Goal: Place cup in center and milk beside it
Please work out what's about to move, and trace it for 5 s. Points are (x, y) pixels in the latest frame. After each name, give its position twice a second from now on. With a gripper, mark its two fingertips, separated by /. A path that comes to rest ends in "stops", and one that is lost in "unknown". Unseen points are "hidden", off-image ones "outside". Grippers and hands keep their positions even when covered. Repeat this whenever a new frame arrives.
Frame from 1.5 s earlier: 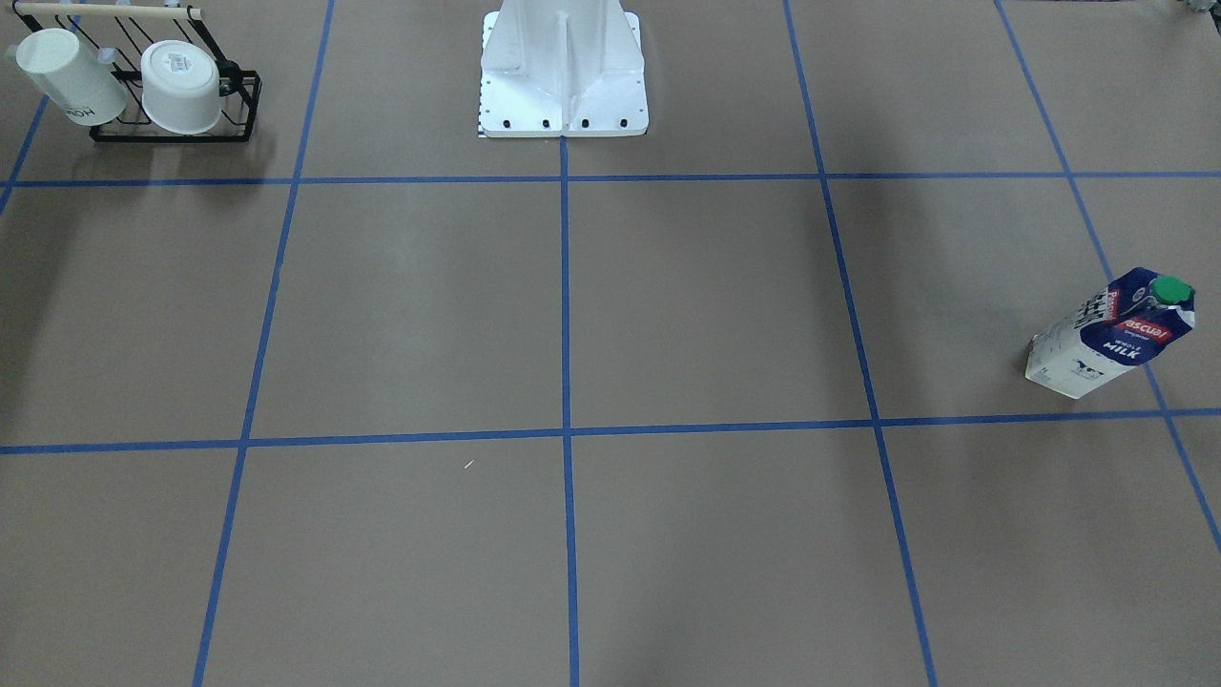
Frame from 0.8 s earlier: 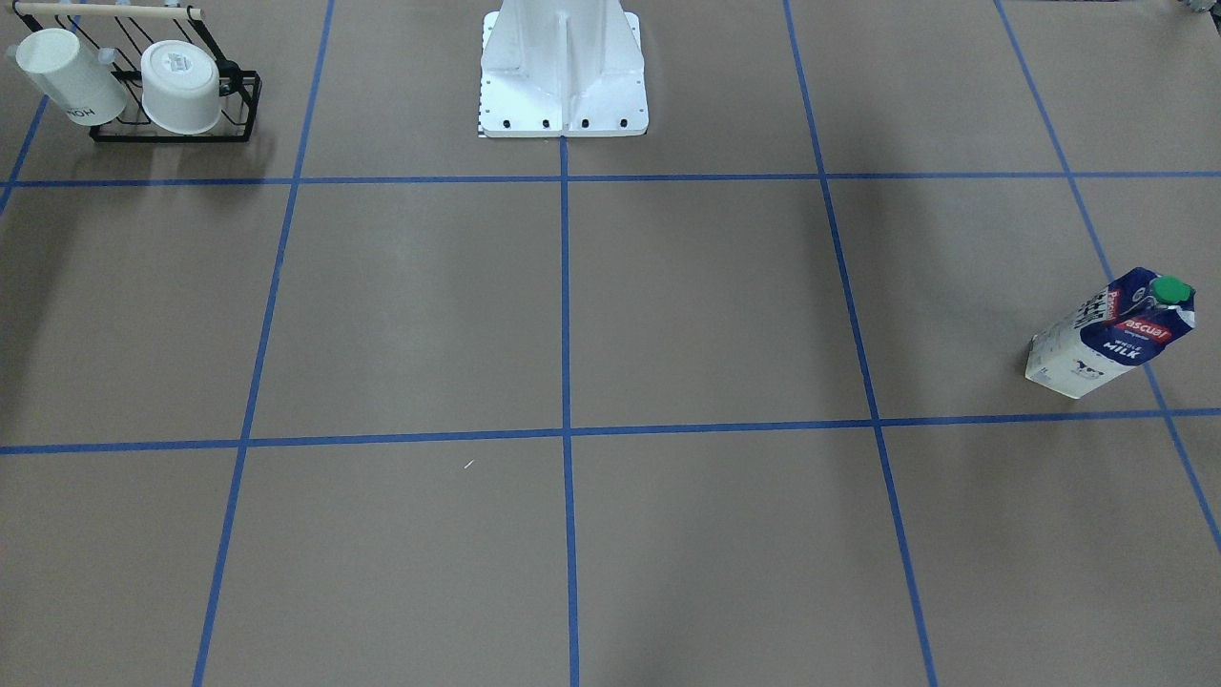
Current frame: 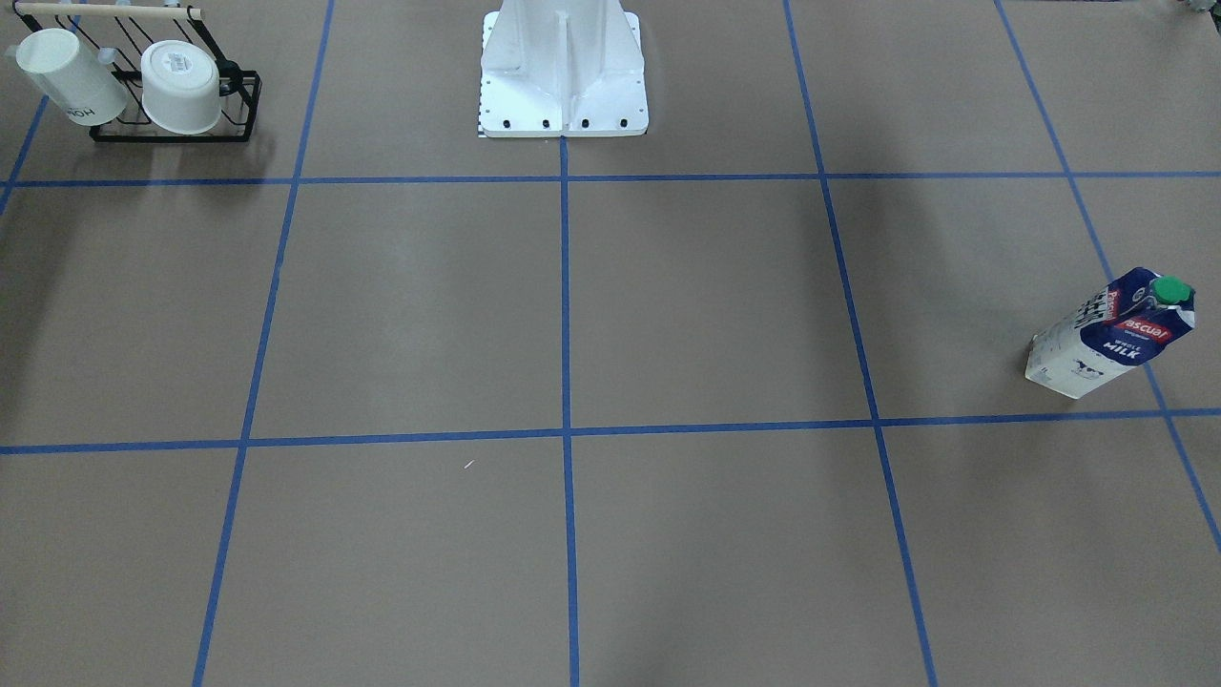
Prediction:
white cup: hidden hidden hidden hidden hidden hidden hidden (183, 386) (401, 371) (490, 326) (561, 290)
left gripper: outside outside outside outside outside outside outside (137, 383)/(122, 397) (373, 361)/(358, 373) (471, 317)/(453, 325) (547, 283)/(528, 290)

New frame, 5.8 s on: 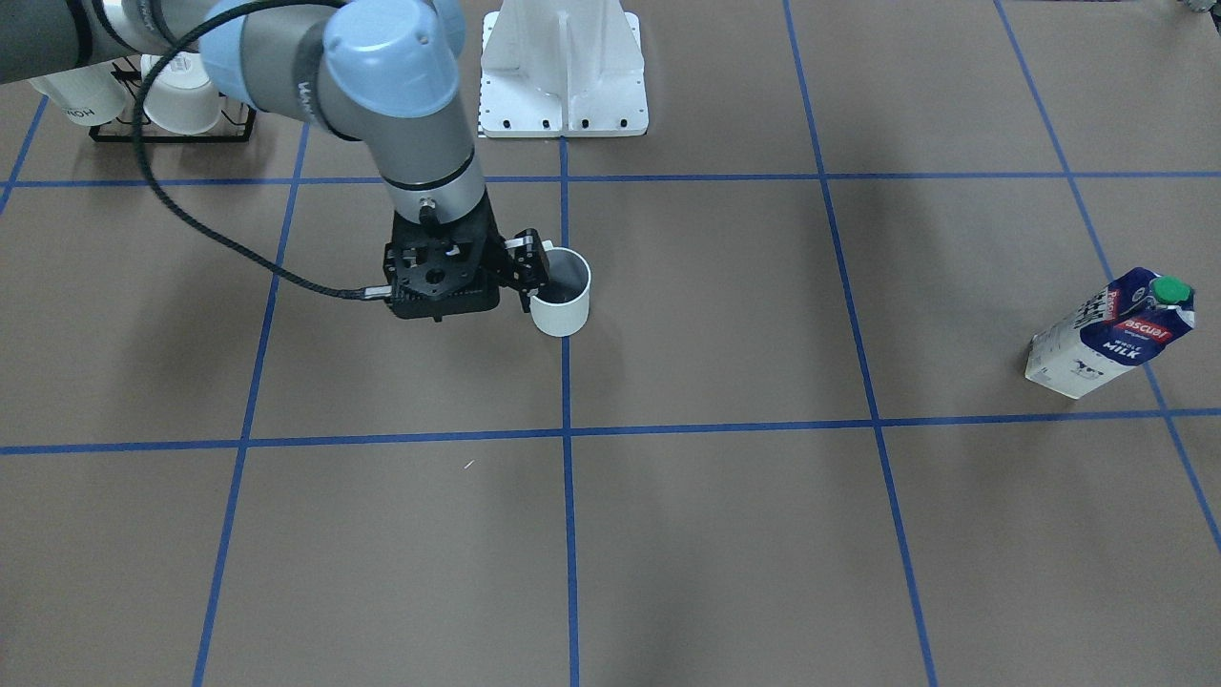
blue and white milk carton: (1108, 334) (1108, 334) (1108, 334) (1108, 334) (1108, 334) (1107, 334) (1105, 334) (1089, 331) (1019, 314) (947, 297) (826, 286)
right gripper: outside outside outside outside (1133, 277)/(1211, 313) (1128, 285)/(1203, 313) (1119, 297)/(1190, 314) (1099, 303)/(1164, 310) (1030, 284)/(1090, 286) (960, 265)/(1014, 263) (827, 252)/(879, 250)

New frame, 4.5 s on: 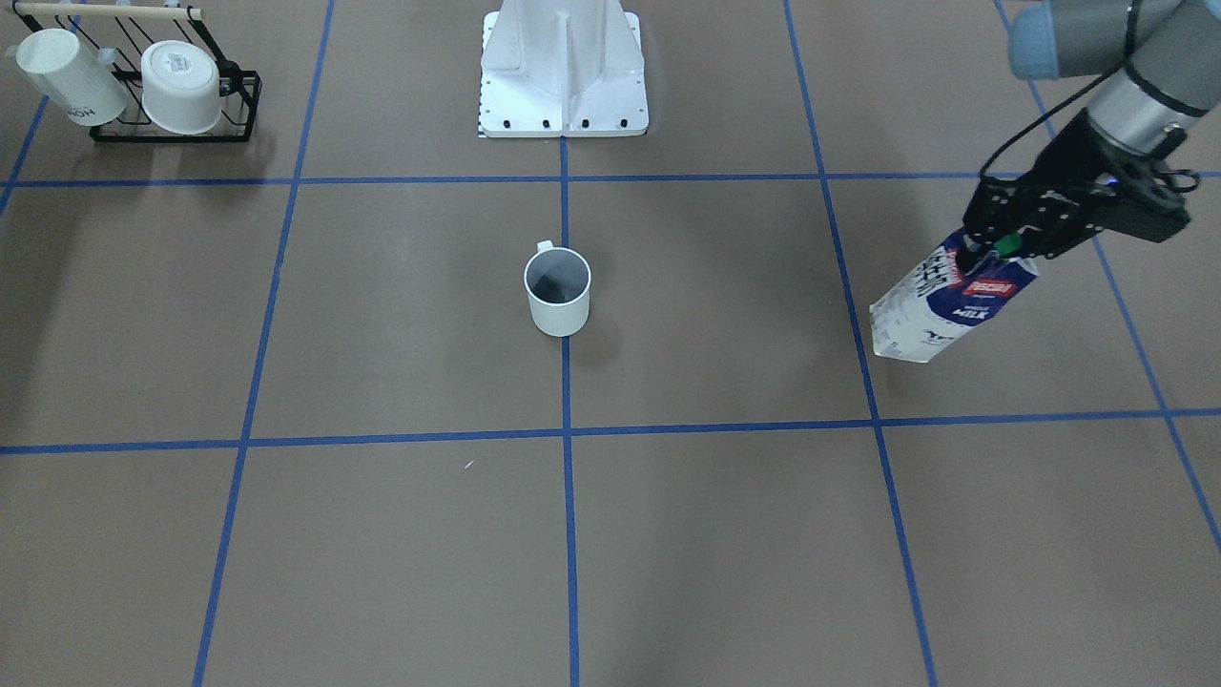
blue and white milk carton: (950, 298) (829, 286) (707, 275) (619, 266) stops
right gripper: (963, 265)/(1017, 263) (830, 253)/(882, 251) (697, 240)/(748, 238) (598, 231)/(652, 231) (588, 231)/(658, 236) (797, 260)/(848, 265) (1025, 292)/(1054, 296) outside outside outside outside

